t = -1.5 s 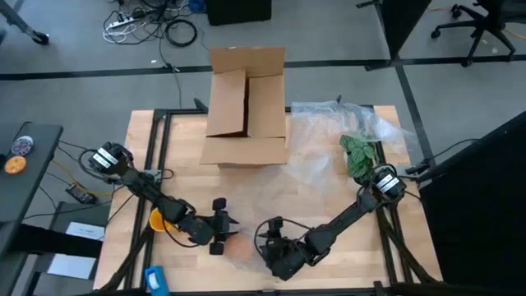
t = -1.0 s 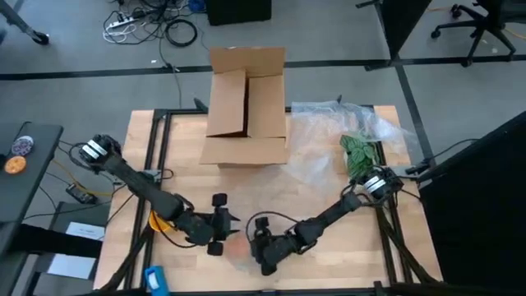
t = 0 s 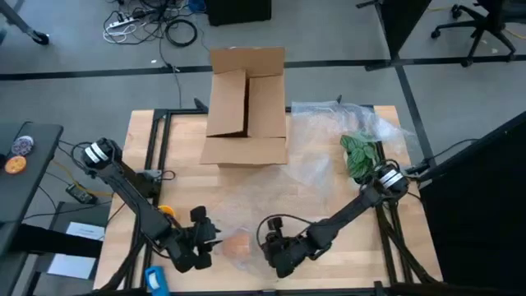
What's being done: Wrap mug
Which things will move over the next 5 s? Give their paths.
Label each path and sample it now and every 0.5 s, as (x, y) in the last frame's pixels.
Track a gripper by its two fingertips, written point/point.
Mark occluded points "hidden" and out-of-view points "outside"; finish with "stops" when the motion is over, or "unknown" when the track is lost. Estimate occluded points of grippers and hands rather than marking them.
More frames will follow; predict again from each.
pink mug: (237, 244) (232, 242) (226, 239) (222, 239) (219, 240) (224, 237) (228, 235) (228, 236) (228, 236) (229, 235) (246, 236)
bubble wrap sheet: (273, 207) (270, 207) (268, 207) (266, 207) (263, 207) (267, 209) (271, 211) (272, 211) (272, 211) (273, 212) (282, 218)
left gripper: (224, 240)/(222, 231) (219, 243)/(217, 233) (215, 246)/(212, 234) (211, 247)/(208, 235) (207, 246)/(204, 236) (212, 241)/(211, 235) (214, 237)/(214, 234) (215, 237)/(214, 234) (215, 236)/(214, 233) stops
right gripper: (260, 246)/(261, 242) (250, 244)/(251, 240) (241, 242)/(241, 238) (235, 240)/(235, 237) (232, 238)/(232, 235) (237, 236)/(237, 232) (242, 238)/(242, 233) (248, 236)/(248, 226) (242, 239)/(237, 227) (238, 237)/(230, 224) (245, 235)/(236, 221)

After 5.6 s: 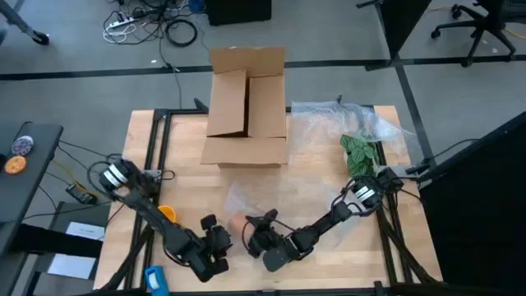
pink mug: (243, 225) (244, 218) (244, 213) (237, 206) (233, 202) (231, 203) (232, 205) (237, 208) (244, 211) (252, 214) (254, 215)
bubble wrap sheet: (287, 217) (287, 213) (288, 211) (285, 208) (283, 205) (280, 204) (279, 205) (282, 216) (288, 231) (294, 247) (296, 253)
left gripper: (233, 244)/(230, 235) (238, 245)/(235, 236) (240, 246)/(238, 236) (237, 240)/(235, 235) (238, 237)/(236, 236) (240, 239)/(238, 238) (240, 240)/(239, 239) (242, 238)/(240, 237) (243, 235)/(242, 234) (245, 232)/(243, 231) (245, 230)/(244, 228)
right gripper: (252, 230)/(245, 216) (251, 225)/(247, 210) (250, 220)/(248, 206) (243, 214)/(243, 199) (238, 209)/(239, 195) (237, 209)/(236, 195) (236, 213)/(234, 198) (241, 220)/(240, 206) (249, 228)/(249, 216) (258, 236)/(258, 225) (261, 229)/(261, 218)

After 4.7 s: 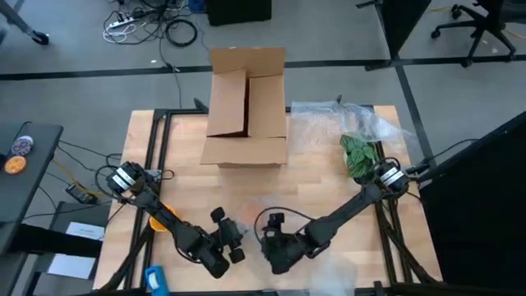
pink mug: (255, 215) (254, 215) (254, 215) (250, 217) (240, 222) (235, 225) (235, 225) stops
bubble wrap sheet: (296, 253) (295, 253) (292, 254) (287, 256) (279, 256) (273, 255) stops
left gripper: (246, 231)/(244, 229) (245, 229)/(244, 228) (243, 227)/(242, 225) (239, 225)/(238, 223) (232, 226)/(232, 223) (228, 228)/(228, 224) (229, 230)/(228, 223) (221, 231)/(218, 219) (223, 233)/(219, 218) stops
right gripper: (261, 239)/(262, 229) (260, 222)/(261, 211) (254, 217)/(255, 205) (248, 221)/(249, 207) stops

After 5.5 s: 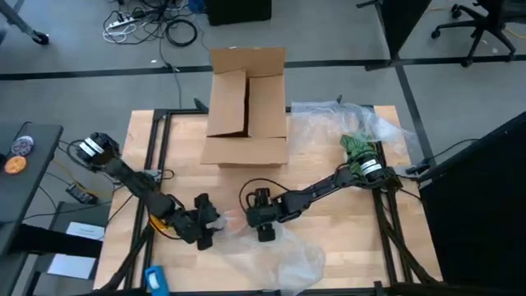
yellow mug: (164, 219) (164, 219) (164, 219) (164, 219) (164, 220) (169, 223) (174, 226) stops
left gripper: (224, 229)/(222, 215) (219, 229)/(215, 215) (205, 234)/(203, 226) (218, 213)/(218, 210) (224, 217)/(224, 215) (229, 223)/(228, 220) (234, 228)/(233, 225) (234, 230)/(233, 226) (233, 232)/(231, 225) (233, 233)/(231, 225) (242, 228)/(240, 222)

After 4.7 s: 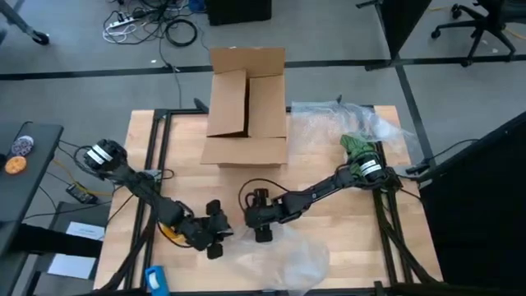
pink mug: (243, 220) (252, 215) (263, 212) (266, 210) (263, 209) (262, 208) (261, 208) (261, 210) (261, 213) (261, 214) (259, 209)
bubble wrap sheet: (276, 252) (283, 251) (291, 251) (291, 251) (287, 249) (284, 248) (284, 248) (286, 249) (289, 250) (291, 251) (286, 247)
left gripper: (234, 234)/(232, 225) (247, 225)/(246, 220) (260, 217)/(259, 214) (262, 212)/(261, 209) (257, 212)/(257, 207) (248, 215)/(249, 207) (233, 208)/(234, 198) (235, 213)/(238, 204) (236, 221)/(239, 215) (239, 226)/(241, 223) (243, 219)/(244, 216)
right gripper: (244, 220)/(245, 209) (254, 219)/(254, 207) (265, 222)/(263, 210) (267, 220)/(266, 209) (263, 216)/(263, 205) (261, 215)/(261, 203) (261, 215)/(261, 203) (261, 215)/(261, 203) (260, 215)/(260, 203) (259, 215)/(259, 203) (257, 211)/(257, 200)

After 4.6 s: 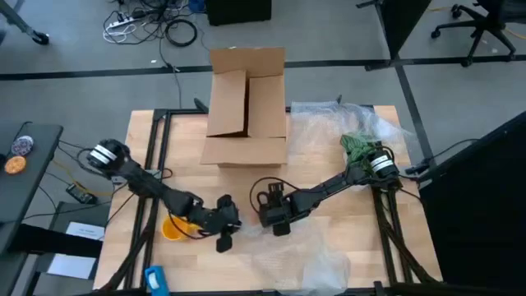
pink mug: (261, 214) (259, 207) (256, 201) (252, 199) (253, 199) (256, 199) (256, 198) (258, 200) stops
bubble wrap sheet: (291, 251) (285, 247) (279, 243) (271, 241) (270, 241) (273, 242) (274, 243) (280, 244) (284, 245) stops
left gripper: (240, 227)/(242, 224) (244, 216)/(245, 214) (248, 206)/(248, 203) (246, 203)/(246, 200) (247, 203)/(247, 200) (250, 204)/(250, 201) (251, 207)/(251, 203) (252, 214)/(252, 211) stops
right gripper: (259, 215)/(259, 203) (256, 210)/(257, 199) (254, 206)/(254, 195) (252, 204)/(252, 193) (254, 203)/(254, 192) (263, 203)/(263, 192) (264, 199)/(263, 188) (259, 197)/(258, 186) stops

